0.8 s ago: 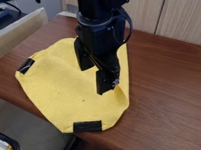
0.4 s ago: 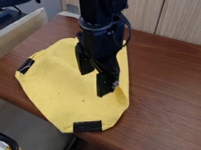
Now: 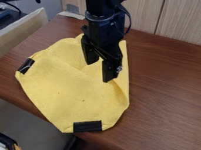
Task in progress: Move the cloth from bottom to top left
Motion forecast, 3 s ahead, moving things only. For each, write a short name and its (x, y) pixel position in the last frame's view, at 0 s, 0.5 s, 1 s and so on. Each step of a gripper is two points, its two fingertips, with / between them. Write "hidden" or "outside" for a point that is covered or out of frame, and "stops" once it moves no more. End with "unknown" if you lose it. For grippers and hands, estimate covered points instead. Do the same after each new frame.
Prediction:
yellow cloth with black tape: (78, 81) (78, 81) (78, 81) (77, 78) (73, 65) (69, 59) (66, 53)
black robot gripper: (93, 62)/(109, 80) (87, 60)/(102, 74) (82, 62)/(95, 74) (79, 60)/(92, 71) (74, 48)/(88, 57) (69, 42)/(83, 50) (64, 37)/(77, 44)

